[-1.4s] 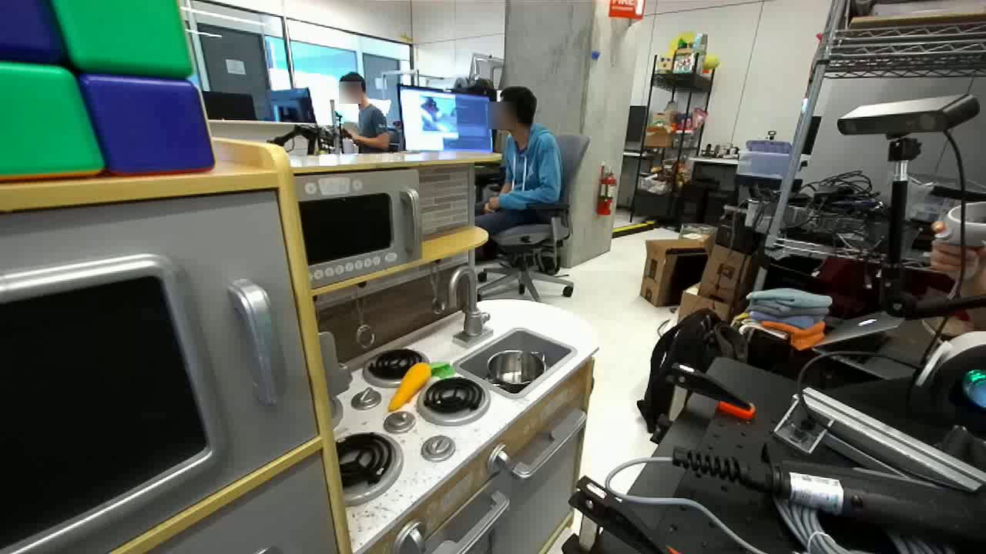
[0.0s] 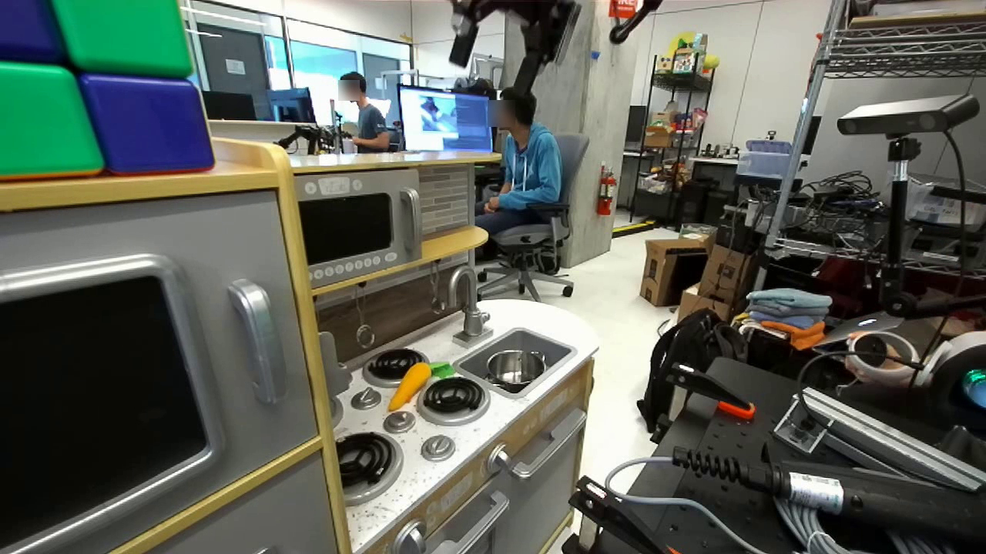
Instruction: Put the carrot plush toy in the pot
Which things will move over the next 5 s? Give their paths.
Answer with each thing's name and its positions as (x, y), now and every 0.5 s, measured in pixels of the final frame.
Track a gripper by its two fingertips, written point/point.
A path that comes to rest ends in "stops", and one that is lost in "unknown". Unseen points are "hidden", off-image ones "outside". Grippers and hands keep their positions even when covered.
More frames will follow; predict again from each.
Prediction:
gripper: (519, 95)/(462, 70) (500, 218)/(444, 215) (494, 230)/(439, 230) (487, 244)/(433, 240) (483, 337)/(434, 336) (461, 370)/(415, 368) (457, 374)/(411, 373) (453, 378)/(408, 377) (445, 374)/(401, 370) (441, 378)/(419, 375) (429, 365)/(424, 365)

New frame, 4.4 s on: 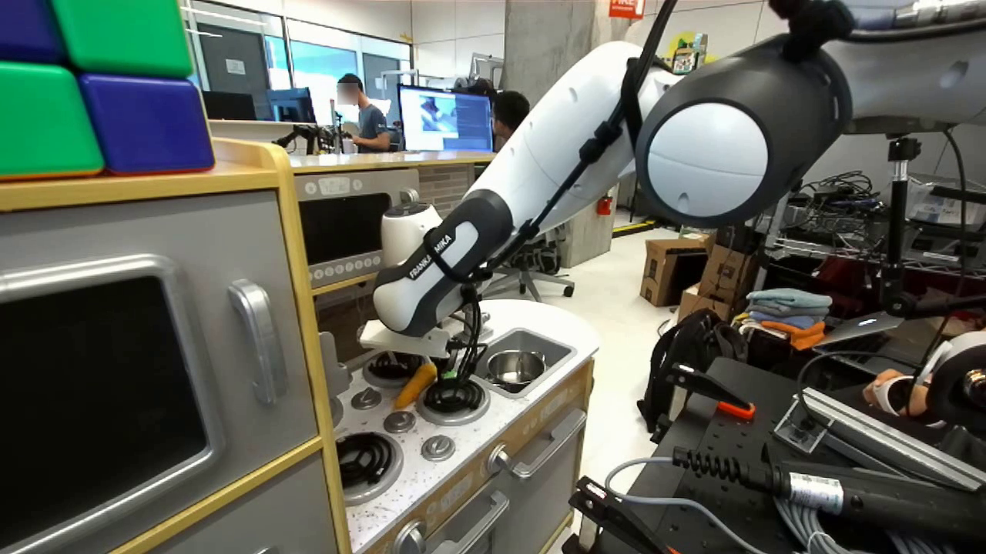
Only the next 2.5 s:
orange carrot plush toy: (421, 380) (422, 374) (468, 356) (507, 349) (512, 362) (510, 371)
gripper: (441, 378)/(415, 375) (430, 370)/(424, 370) (467, 345)/(463, 344) (519, 339)/(515, 338) (527, 357)/(511, 353) (527, 345)/(487, 335)

